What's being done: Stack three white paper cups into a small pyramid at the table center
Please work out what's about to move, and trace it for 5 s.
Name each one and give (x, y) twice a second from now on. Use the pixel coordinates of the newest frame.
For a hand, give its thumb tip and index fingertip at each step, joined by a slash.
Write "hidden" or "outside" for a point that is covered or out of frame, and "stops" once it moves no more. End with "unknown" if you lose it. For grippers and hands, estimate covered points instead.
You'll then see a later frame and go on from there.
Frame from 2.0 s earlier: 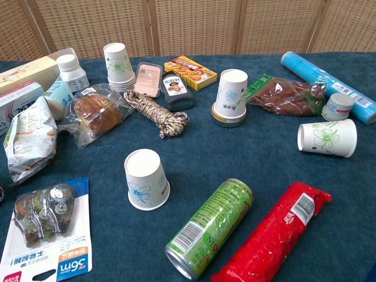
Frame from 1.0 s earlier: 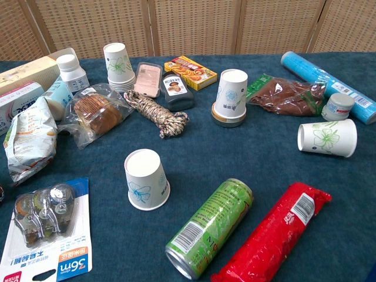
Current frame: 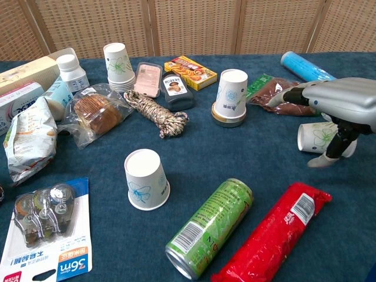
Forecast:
white paper cup with flower print: (328, 138) (328, 138) (328, 138) (328, 139) (328, 132) (315, 108) (296, 105) (293, 90) (294, 89) (301, 100) (306, 107)
right robot hand: (309, 164)/(269, 105) (314, 162)/(282, 112) (329, 158)/(301, 117) (324, 156)/(307, 124) (321, 147)/(309, 115) (305, 120)/(300, 76) (286, 115)/(287, 75) (284, 100)/(283, 62) (284, 98)/(286, 61) (291, 107)/(296, 74) (297, 115)/(301, 83)

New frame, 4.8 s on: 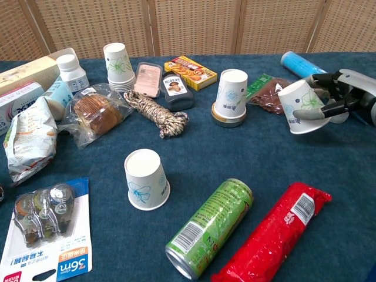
white paper cup with flower print: (304, 107) (309, 108) (315, 107) (318, 112) (333, 120) (333, 120) (333, 120) (333, 120) (333, 121) (333, 122) (323, 123)
right robot hand: (294, 114)/(300, 83) (300, 115)/(302, 83) (309, 115)/(307, 82) (319, 112)/(308, 84) (327, 105)/(320, 70) (341, 88)/(331, 48) (360, 96)/(344, 52) (358, 113)/(335, 70) (347, 121)/(324, 81) (339, 123)/(319, 91) (328, 120)/(311, 97)

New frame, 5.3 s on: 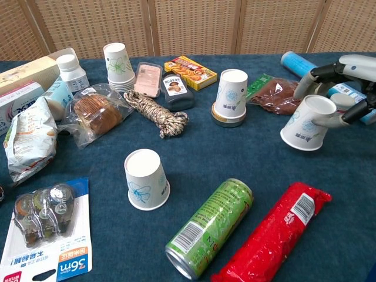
white paper cup with flower print: (308, 123) (277, 131) (258, 138) (264, 142) stops
right robot hand: (313, 121)/(296, 98) (281, 131)/(262, 105) (259, 140)/(238, 107) (270, 140)/(239, 79) (289, 122)/(261, 51) outside outside outside outside outside outside
left robot hand: outside outside outside outside outside outside outside outside (22, 178)/(80, 100) (98, 194)/(151, 126) (128, 190)/(173, 129)

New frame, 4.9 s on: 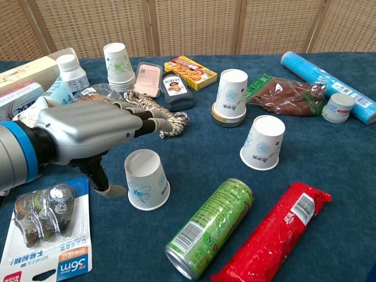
white paper cup with flower print: (147, 180) (152, 174) (154, 168) (158, 157) (164, 155) (163, 157) (167, 153) (181, 140) (202, 137) (219, 140) (226, 143)
left robot hand: (125, 191)/(172, 129) (139, 186)/(180, 130) (143, 179)/(175, 134) (148, 161)/(175, 122) (160, 151)/(185, 112) (156, 154)/(175, 122) (152, 157)/(170, 125) (165, 145)/(183, 113) (186, 141)/(203, 109) (205, 144)/(218, 112) (212, 146)/(226, 111)

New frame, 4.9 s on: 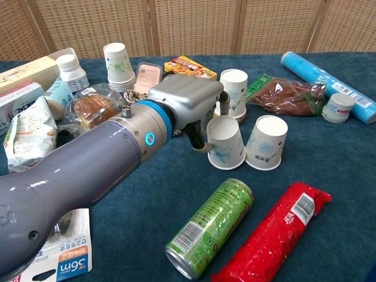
right robot hand: outside outside outside outside outside outside outside (360, 87)/(349, 18) (288, 95)/(268, 30) (244, 99)/(223, 42) (228, 102)/(211, 61)
left robot hand: (212, 147)/(224, 115) (210, 143)/(231, 92) (165, 124)/(194, 67) (104, 106)/(139, 41) (18, 93)/(30, 23) outside outside outside outside outside outside

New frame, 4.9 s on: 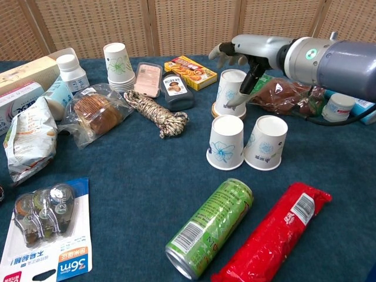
white paper cup with flower print: (231, 95) (233, 94) (232, 86) (247, 62) (254, 80) (262, 98) (267, 102) (259, 105) (258, 107) stops
right robot hand: (227, 105)/(210, 57) (229, 93)/(219, 76) (228, 83)/(217, 68) (247, 58)/(233, 38) (255, 78)/(238, 56) (264, 99)/(244, 75) (269, 105)/(248, 80) (260, 107)/(240, 82) (262, 113)/(235, 70) (265, 116)/(234, 57) (285, 100)/(253, 38)

